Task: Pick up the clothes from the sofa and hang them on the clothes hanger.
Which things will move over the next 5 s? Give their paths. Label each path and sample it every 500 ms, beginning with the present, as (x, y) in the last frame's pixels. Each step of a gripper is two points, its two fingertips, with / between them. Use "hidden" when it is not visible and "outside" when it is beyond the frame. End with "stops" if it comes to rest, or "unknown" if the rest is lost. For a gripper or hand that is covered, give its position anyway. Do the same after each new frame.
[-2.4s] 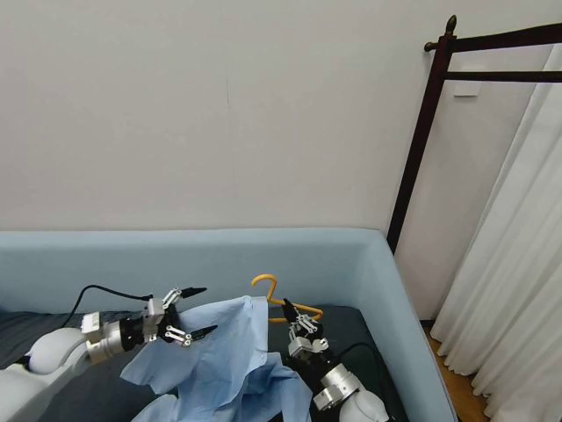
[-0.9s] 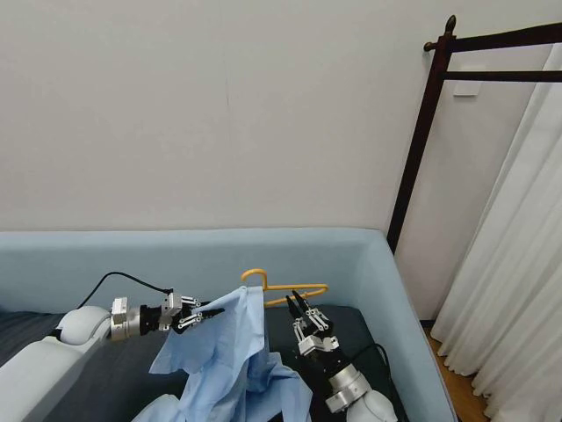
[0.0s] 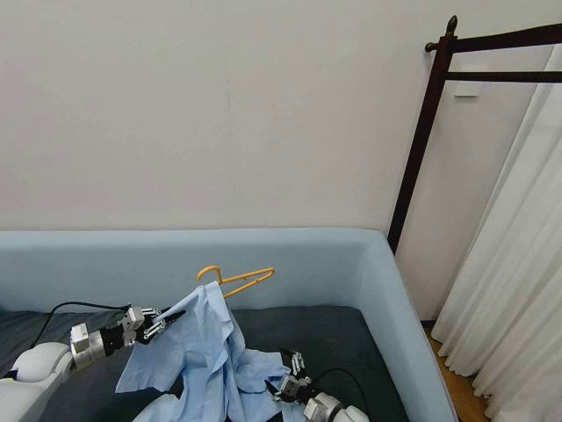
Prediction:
light blue shirt: (207, 366) (203, 366) (203, 366) (212, 359) (225, 351) (236, 341) (246, 333) (251, 328) (249, 301) (247, 292) (256, 326)
orange clothes hanger: (224, 289) (215, 289) (216, 287) (224, 293) (233, 302) (239, 305) (243, 295) (245, 269) (233, 230) (231, 231) (256, 277)
robot's left gripper: (180, 309)/(181, 311) (170, 310)/(171, 312) (174, 308)/(175, 310) (171, 304)/(172, 306) (185, 305)/(186, 307) (195, 321)/(195, 323) (198, 317)/(198, 319) (210, 288)/(211, 289) (198, 253)/(200, 255) (197, 258)/(199, 260) (220, 306)/(221, 308)
robot's right gripper: (280, 351)/(266, 379) (256, 373)/(249, 393) (257, 385)/(256, 387) (269, 345)/(269, 345) (320, 278)/(320, 278) (340, 256)/(340, 256) (341, 235)/(341, 235) (325, 285)/(325, 285) (319, 310)/(303, 323) (334, 279)/(302, 294) (309, 281)/(283, 291)

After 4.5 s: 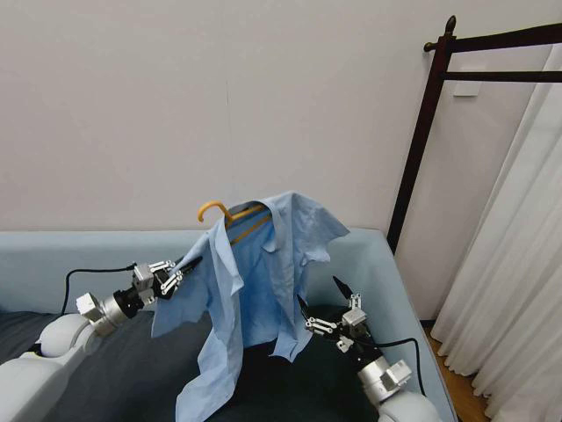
light blue shirt: (247, 292) (256, 326) (258, 332) (257, 333) (250, 333) (242, 325) (229, 340) (242, 352) (254, 357) (260, 351) (279, 328)
orange clothes hanger: (231, 231) (256, 277) (260, 284) (259, 290) (261, 291) (252, 280) (234, 304) (248, 318) (262, 324) (270, 314) (288, 277)
robot's left gripper: (197, 258)/(199, 260) (220, 306)/(221, 308) (221, 305)/(223, 307) (220, 310)/(221, 312) (220, 306)/(221, 308) (212, 295)/(212, 298) (182, 311)/(182, 314) (212, 321)/(211, 324) (216, 322)/(216, 325) (216, 316)/(215, 322) (181, 233)/(191, 257)
robot's right gripper: (334, 279)/(302, 294) (309, 281)/(283, 291) (308, 278)/(300, 281) (299, 271)/(299, 272) (276, 311)/(276, 311) (279, 314)/(270, 329) (314, 279)/(302, 314) (308, 311)/(302, 346) (302, 321)/(300, 336) (304, 322)/(303, 325) (324, 281)/(323, 284)

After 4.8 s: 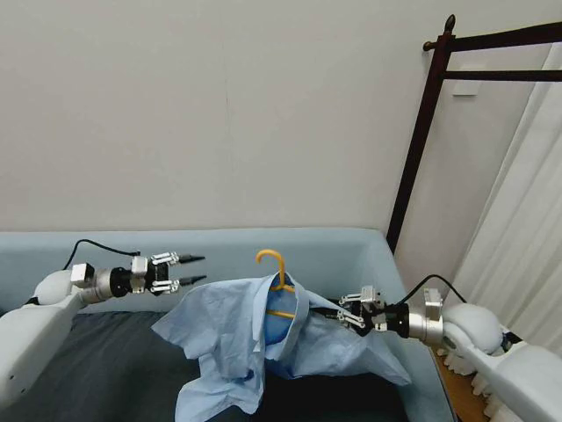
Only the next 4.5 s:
light blue shirt: (268, 340) (295, 311) (323, 281) (361, 245) (376, 241) (441, 211) (462, 221) (457, 223) (456, 217) (455, 224)
orange clothes hanger: (280, 298) (301, 246) (321, 193) (350, 149) (371, 144) (480, 107) (501, 116) (495, 122) stops
robot's left gripper: (200, 259)/(202, 277) (188, 236)/(210, 263) (217, 248)/(242, 275) (218, 272)/(243, 301) (221, 289)/(245, 317) (212, 287)/(239, 313) (205, 287)/(233, 313) stops
robot's right gripper: (317, 304)/(316, 307) (329, 245)/(327, 247) (353, 209)/(351, 210) (378, 167)/(375, 167) (397, 163)/(394, 164) (503, 127)/(498, 128) (517, 144)/(513, 144) (516, 128)/(512, 129) (505, 136)/(502, 137) (506, 133)/(496, 133)

